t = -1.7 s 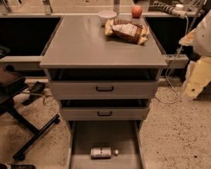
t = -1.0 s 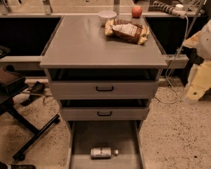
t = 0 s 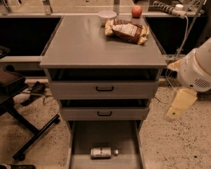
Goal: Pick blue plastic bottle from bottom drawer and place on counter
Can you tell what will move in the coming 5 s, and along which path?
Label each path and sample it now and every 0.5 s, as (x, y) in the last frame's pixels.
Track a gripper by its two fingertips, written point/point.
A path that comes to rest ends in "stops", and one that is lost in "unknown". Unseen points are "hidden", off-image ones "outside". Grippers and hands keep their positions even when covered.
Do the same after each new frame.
robot gripper: (168, 120)/(168, 66) (153, 131)/(157, 82) (141, 139)/(145, 92) (140, 141)/(145, 93) (132, 146)/(136, 101) (119, 153)/(125, 113) (114, 156)/(121, 118) (114, 156)/(122, 120) (113, 157)/(122, 124) (112, 159)/(122, 128) (111, 161)/(120, 132)

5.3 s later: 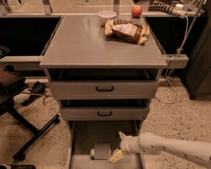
plastic bottle with blue-white label: (104, 152) (104, 152) (104, 152) (104, 152) (104, 152) (104, 152) (104, 152) (103, 153) (102, 153) (101, 151) (100, 145)
robot gripper: (110, 161)/(120, 133) (106, 164)/(115, 136) (103, 166)/(112, 140) (101, 167)/(109, 141) (98, 165)/(105, 141) (95, 164)/(103, 141) (95, 162)/(103, 139) (95, 159)/(101, 144) (95, 156)/(99, 144) (93, 153)/(98, 142) (92, 147)/(96, 136)

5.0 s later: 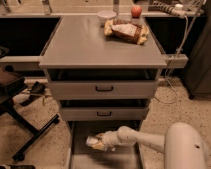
plastic bottle with blue-white label: (100, 145) (100, 142) (100, 138) (101, 132) (103, 126) (104, 122) (106, 113) (109, 102) (111, 95) (113, 76) (116, 57)
robot gripper: (92, 147)/(96, 136) (93, 144)/(96, 133) (93, 140)/(96, 129) (94, 135)/(97, 123) (96, 128)/(98, 116) (96, 125)/(99, 112) (98, 116)/(100, 102) (99, 105)/(102, 91) (100, 98)/(103, 83) (103, 79)/(106, 63) (105, 60)/(109, 43)

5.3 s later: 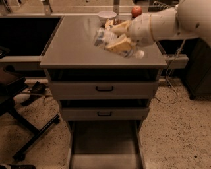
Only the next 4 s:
plastic bottle with blue-white label: (118, 45) (106, 33) (94, 30) (91, 41) (90, 47) (91, 50) (91, 50) (90, 48) (88, 46)
robot gripper: (107, 47)/(111, 30) (96, 36)/(99, 18) (82, 34)/(85, 16) (80, 45)/(82, 29) (79, 51)/(80, 36) (79, 54)/(80, 39) (79, 54)/(80, 39) (81, 57)/(82, 36) (84, 66)/(85, 27)

